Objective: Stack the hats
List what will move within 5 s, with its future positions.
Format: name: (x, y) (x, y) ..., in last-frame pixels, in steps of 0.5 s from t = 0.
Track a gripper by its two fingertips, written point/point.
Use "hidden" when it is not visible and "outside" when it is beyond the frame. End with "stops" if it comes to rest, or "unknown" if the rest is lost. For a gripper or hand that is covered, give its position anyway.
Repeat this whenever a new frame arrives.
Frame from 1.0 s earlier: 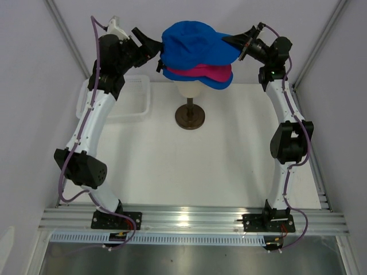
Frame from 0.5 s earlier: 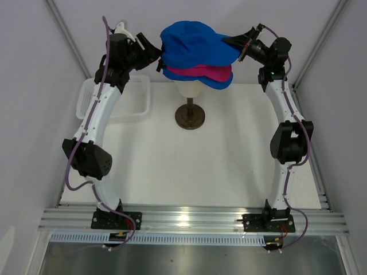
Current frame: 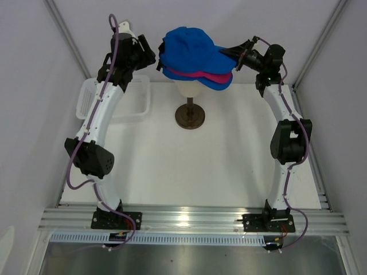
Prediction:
robot's left gripper: (141, 59)/(154, 54) (136, 47)/(152, 41) (147, 49)/(161, 45) (146, 56)/(160, 53) (144, 57)/(158, 54) (145, 58)/(159, 55) (146, 59)/(159, 56) (144, 61)/(157, 59) (135, 63)/(155, 60) (109, 58)/(132, 54) (125, 107)/(144, 108)
robot's right gripper: (219, 51)/(219, 52) (221, 52)/(220, 53) (221, 52)/(220, 53) (220, 57)/(220, 58) (226, 58)/(224, 68) (227, 68)/(227, 70) (227, 74)/(227, 76) (230, 72)/(231, 81) (236, 68)/(238, 80) (244, 70)/(251, 80) (256, 92)/(271, 97)

